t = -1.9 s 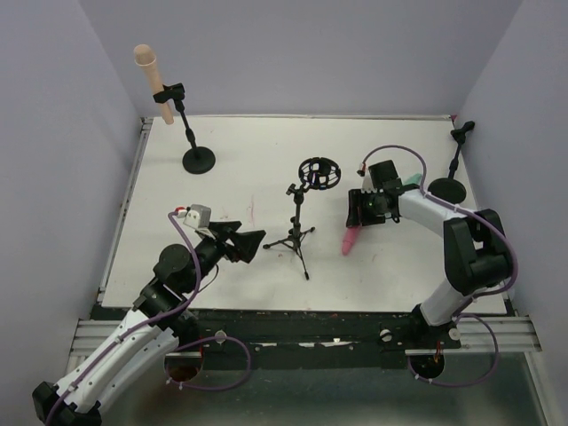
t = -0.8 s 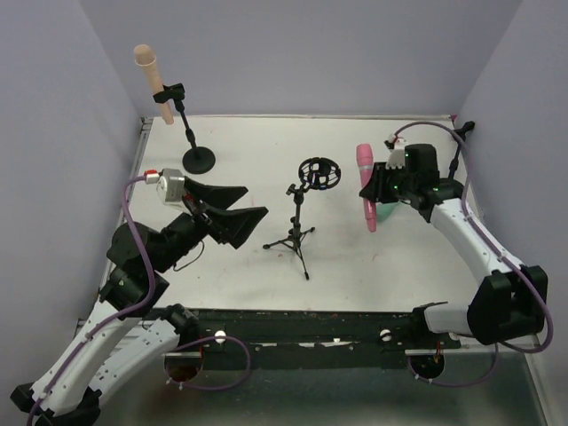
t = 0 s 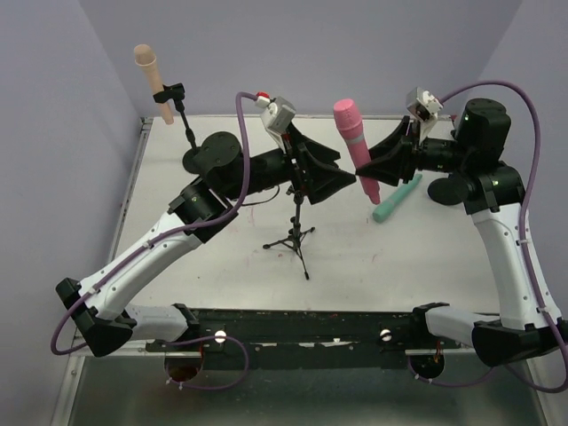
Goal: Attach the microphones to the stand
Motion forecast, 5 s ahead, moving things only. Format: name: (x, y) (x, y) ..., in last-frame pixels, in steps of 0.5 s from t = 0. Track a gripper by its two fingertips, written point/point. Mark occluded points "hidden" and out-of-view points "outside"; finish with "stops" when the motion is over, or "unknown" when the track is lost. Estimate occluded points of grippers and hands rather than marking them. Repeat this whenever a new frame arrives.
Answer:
pink microphone: (357, 149) (359, 157) (361, 164) (361, 169) (351, 171) (304, 127) (313, 127) (321, 128) (325, 135) (324, 156) (321, 174)
robot's left gripper: (339, 152)/(354, 173) (355, 144)/(370, 161) (353, 150)/(372, 166) (362, 158)/(370, 167) (354, 162)/(361, 170) (305, 119)/(314, 127) (320, 106)/(330, 113) (321, 119)/(330, 126) (325, 128)/(334, 135) (325, 155)/(333, 161) (311, 145)/(332, 161)
robot's right gripper: (356, 168)/(359, 157) (356, 174)/(357, 163) (355, 185)/(354, 174) (355, 188)/(353, 178) (358, 200)/(355, 170) (363, 199)/(374, 172) (365, 210)/(382, 191) stops

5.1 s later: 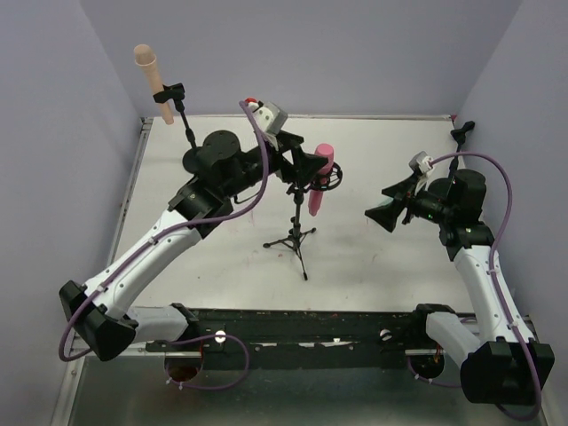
pink microphone: (320, 178) (319, 178) (319, 178) (315, 167) (307, 143) (291, 111) (276, 98) (262, 85) stops
black tripod stand with ring mount: (301, 217) (301, 217) (301, 217) (297, 207) (290, 183) (276, 152) (265, 139) (254, 127) stops
robot's left gripper: (304, 139)/(327, 158) (266, 185)/(289, 205) (278, 202)/(298, 224) (298, 197)/(308, 210) (307, 199)/(307, 199) (268, 115)/(268, 115) (257, 102)/(257, 102) (255, 107)/(257, 108) (244, 113)/(261, 123) (223, 122)/(247, 131) (212, 178)/(238, 192)
robot's right gripper: (367, 210)/(382, 191) (364, 219)/(378, 198) (363, 225)/(375, 203) (363, 225)/(375, 203) (363, 227)/(375, 204) (363, 230)/(374, 207) (362, 231)/(371, 210) (362, 234)/(369, 213) (362, 234)/(369, 213) (363, 232)/(372, 210) (379, 193)/(398, 173)

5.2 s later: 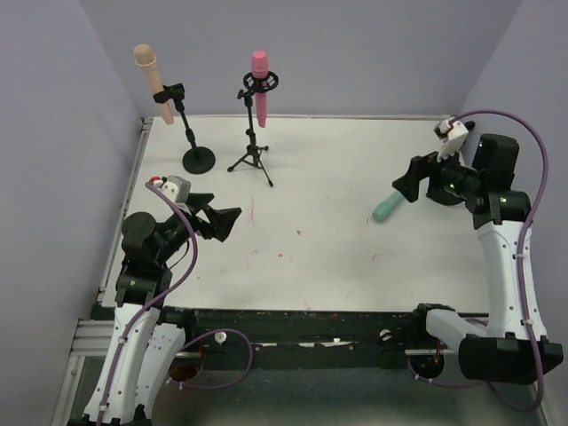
black round-base stand with clip: (452, 166) (452, 166) (452, 166) (448, 164) (436, 156) (402, 144) (368, 170) (367, 174) (365, 177) (359, 181) (333, 189)
robot's left gripper: (215, 194)/(240, 207) (219, 200)/(244, 217) (219, 200)/(244, 217) (220, 200)/(245, 217) (221, 200)/(246, 217) (243, 200)/(260, 216) (307, 195)/(321, 212) (346, 164)/(363, 176) (355, 160)/(366, 166) (364, 164)/(366, 165) (338, 178)/(339, 179)
robot's right gripper: (395, 182)/(422, 170) (430, 166)/(461, 173) (440, 174)/(465, 179) (445, 181)/(450, 182) (439, 170)/(444, 171) (402, 171)/(405, 169) (378, 200)/(379, 196) (375, 208)/(375, 204) (374, 209)/(375, 205) (374, 209)/(375, 205) (372, 223)/(375, 197)

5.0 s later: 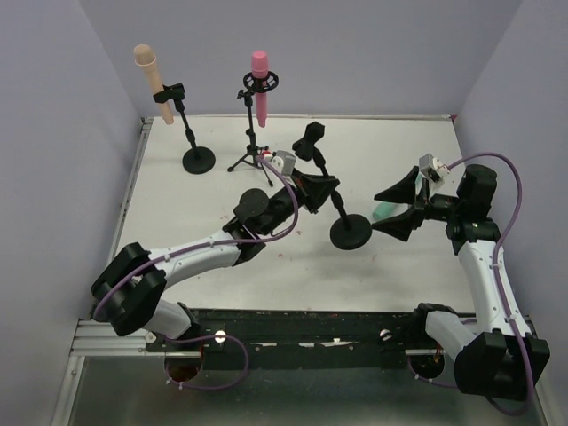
green microphone: (397, 198) (397, 198) (397, 198) (397, 198) (397, 198) (397, 198) (397, 199) (399, 199) (401, 204) (401, 211) (394, 212)
black round-base stand with clip: (333, 189) (297, 205) (294, 217) (292, 225) stops
robot's left gripper: (337, 178)/(338, 179) (308, 194)/(309, 196) (305, 208)/(306, 209) (297, 205)/(307, 218) (257, 201)/(280, 222) (235, 216)/(260, 240) (233, 217)/(258, 242) (232, 217)/(257, 241) (231, 217)/(256, 241) (231, 218)/(256, 242) (240, 220)/(263, 247)
robot's right gripper: (372, 223)/(375, 197) (371, 222)/(375, 198) (370, 222)/(376, 198) (370, 222)/(376, 199) (375, 226)/(383, 199) (401, 219)/(400, 192) (404, 207)/(400, 185) (406, 203)/(405, 194) (404, 216)/(408, 207) (404, 223)/(410, 214) (399, 231)/(404, 224)

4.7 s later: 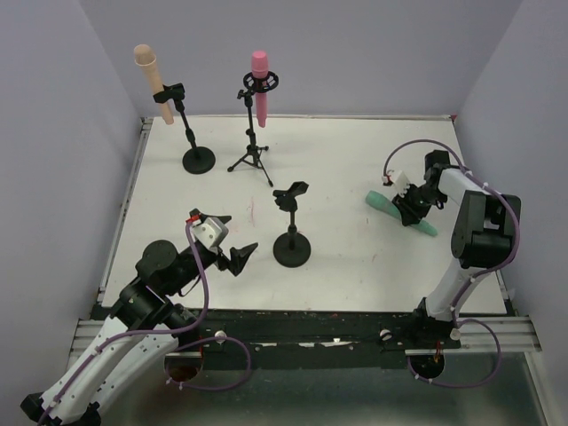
green microphone: (400, 213) (390, 212) (381, 208) (375, 208) (374, 208) (369, 199) (331, 177) (307, 191) (310, 185) (307, 186) (304, 187)
robot's left gripper: (233, 218)/(257, 243) (246, 219)/(267, 248) (265, 193)/(283, 225) (276, 182)/(294, 215) (282, 186)/(296, 212) (289, 196)/(293, 205) (290, 198)/(295, 207) (290, 198)/(295, 208) (288, 201)/(292, 211) (286, 202)/(290, 212) (284, 198)/(291, 217)
robot's right gripper: (405, 225)/(409, 217) (394, 228)/(398, 220) (379, 215)/(381, 205) (376, 225)/(377, 215) (375, 227)/(376, 216) (374, 222)/(374, 211) (335, 195)/(332, 182) (309, 212)/(303, 200) (314, 204)/(310, 192) stops

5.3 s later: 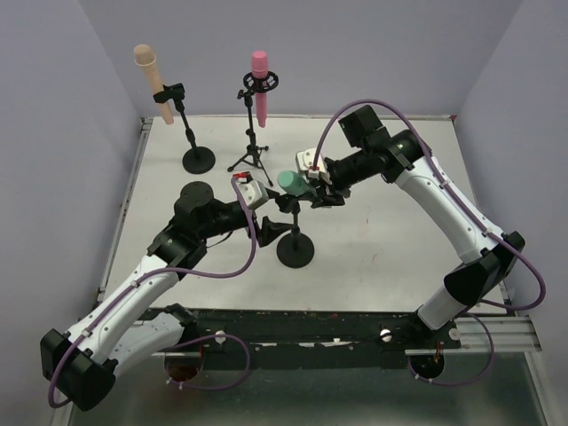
green microphone: (302, 187) (309, 184) (312, 185) (323, 152) (334, 106) (317, 108) stops
black round-base stand with clip: (296, 228) (297, 227) (298, 226) (304, 192) (311, 142) (305, 148) stops
robot's left gripper: (281, 195)/(293, 225) (252, 210)/(270, 244) (246, 218)/(266, 248) (244, 218)/(264, 249) (243, 218)/(263, 249) (243, 218)/(263, 248) (241, 216)/(262, 245) (201, 179)/(230, 189) (197, 190)/(227, 199) (200, 205)/(229, 213) (201, 210)/(230, 217)
robot's right gripper: (311, 208)/(306, 190) (304, 206)/(296, 176) (302, 199)/(298, 183) (330, 147)/(334, 132) (320, 106)/(328, 95) (311, 111)/(321, 93) (327, 125)/(344, 100) (382, 164)/(413, 154) (390, 186)/(420, 184) (384, 191)/(414, 187) (390, 187)/(421, 184)

